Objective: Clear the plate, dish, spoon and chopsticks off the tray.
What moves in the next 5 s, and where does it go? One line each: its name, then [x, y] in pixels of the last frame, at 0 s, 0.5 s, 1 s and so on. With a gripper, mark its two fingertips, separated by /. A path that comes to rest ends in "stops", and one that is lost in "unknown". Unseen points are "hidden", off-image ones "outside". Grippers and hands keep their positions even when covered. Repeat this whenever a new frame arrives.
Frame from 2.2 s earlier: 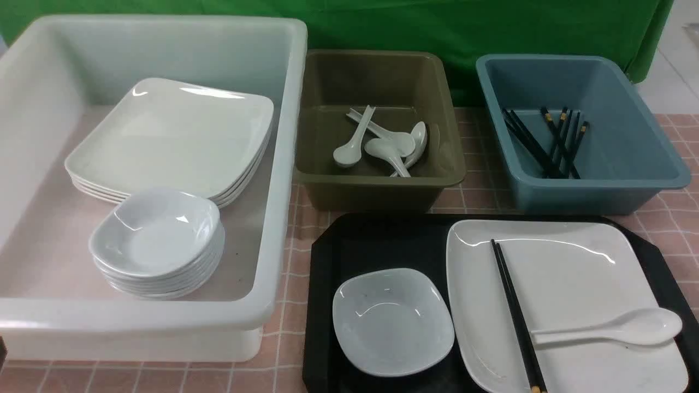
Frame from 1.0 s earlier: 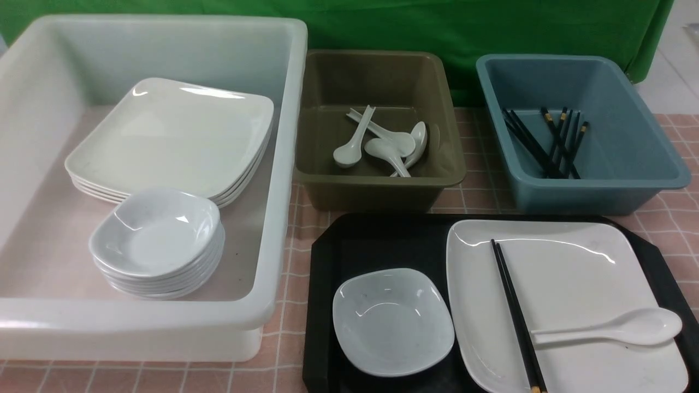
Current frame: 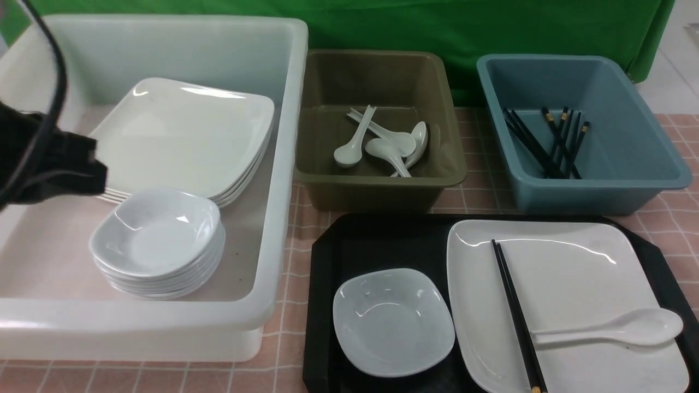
black chopsticks: [518, 319] [518, 319] [518, 319] [518, 319] [531, 228] [549, 90] [583, 79] [567, 119] [557, 144] stops
white soup spoon: [616, 330] [616, 330] [616, 330] [616, 330] [619, 323] [614, 319] [614, 319] [614, 319] [614, 319] [609, 328] [585, 274]
robot's left gripper: [101, 174]/[102, 174] [361, 260]/[361, 260] [477, 242]/[478, 243] [466, 205]/[466, 206] [464, 205]/[465, 206] [475, 41]/[476, 42] [468, 93]/[469, 94] [444, 181]/[445, 181] [436, 247]/[437, 248] [446, 254]/[446, 255] [455, 229]/[456, 230]
robot's right gripper: outside [631, 318]/[636, 317] [507, 294]/[550, 287] [497, 318]/[534, 312] [482, 278]/[494, 278] [554, 20]/[567, 21] [581, 62]/[593, 64] [586, 106]/[598, 105] [552, 289]/[567, 267] [553, 348]/[570, 310] [553, 305]/[557, 298]

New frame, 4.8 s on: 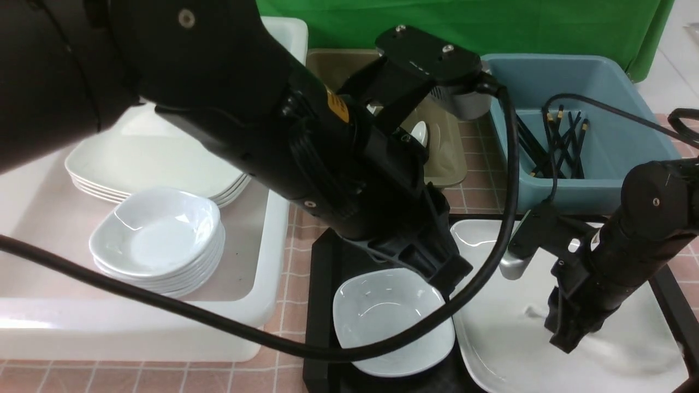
white soup spoon: [603, 341] [558, 175] [420, 89] [359, 147] [354, 146] hidden hidden hidden hidden hidden [354, 146]
small white dish: [393, 322] [393, 322] [393, 322] [393, 322] [393, 322] [393, 322] [395, 323] [396, 323] [372, 206] [297, 158] [145, 212]
robot's left gripper: [447, 251]/[448, 252] [424, 120]/[425, 121] [286, 93]/[286, 93] [343, 180]/[344, 180] [419, 285]/[419, 285] [402, 254]/[416, 268] [358, 259]/[388, 288] [367, 290]/[376, 298] [413, 202]/[415, 203] [183, 122]/[185, 122] [104, 189]/[111, 188]
robot's right gripper: [554, 329]/[558, 320] [513, 156]/[519, 151] [390, 44]/[397, 43] [384, 71]/[407, 63] [598, 127]/[600, 125] [661, 390]/[663, 387] [649, 381]/[651, 378] [613, 340]/[615, 338] [613, 291]/[615, 288] [484, 152]/[486, 150] [365, 178]/[366, 176]

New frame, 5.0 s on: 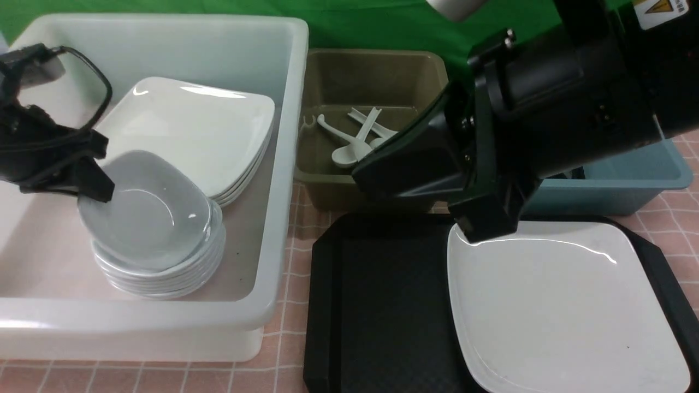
small white dish: [145, 212] [151, 223] [155, 229] hidden hidden [155, 229] stops
white square plate: [561, 309] [561, 309] [561, 309] [561, 309] [568, 314] [543, 295] [482, 237] [363, 68] [104, 24] [131, 86] [160, 115]
robot's left gripper: [104, 189]/[111, 188] [55, 119]/[96, 119] [415, 198]/[417, 199] [443, 240]/[484, 252] [469, 240]/[483, 243] [482, 203]/[486, 204] [458, 116]/[460, 117] outside outside [31, 75]/[33, 73] [57, 115]/[65, 107]
robot's right gripper: [365, 178]/[366, 176] [572, 149]/[574, 146] outside outside outside outside outside [644, 73]/[645, 71] [434, 42]/[437, 40] [382, 37]/[385, 35] [384, 54]/[386, 52]

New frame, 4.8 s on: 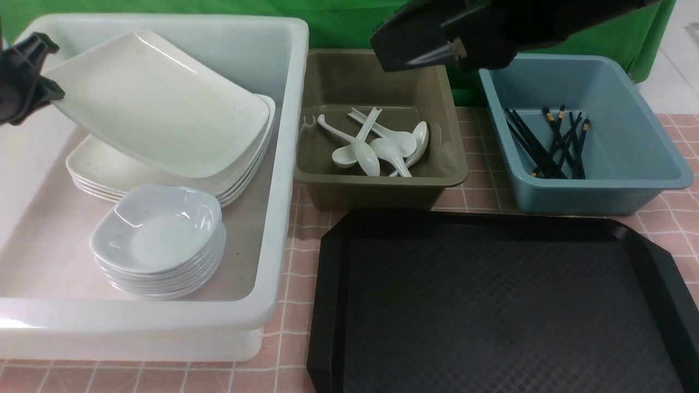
white square plate: [156, 105] [166, 131] stops
robot's left gripper: [54, 90]/[56, 88] [55, 150]/[88, 129] [51, 75]/[72, 67] outside outside [57, 302]/[58, 303] [57, 302]/[58, 303] [16, 305]/[18, 305] [15, 341]/[17, 341] stops
robot's right gripper: [382, 47]/[385, 45] [385, 57]/[387, 55] [437, 47]/[439, 45] outside outside outside outside outside outside stops

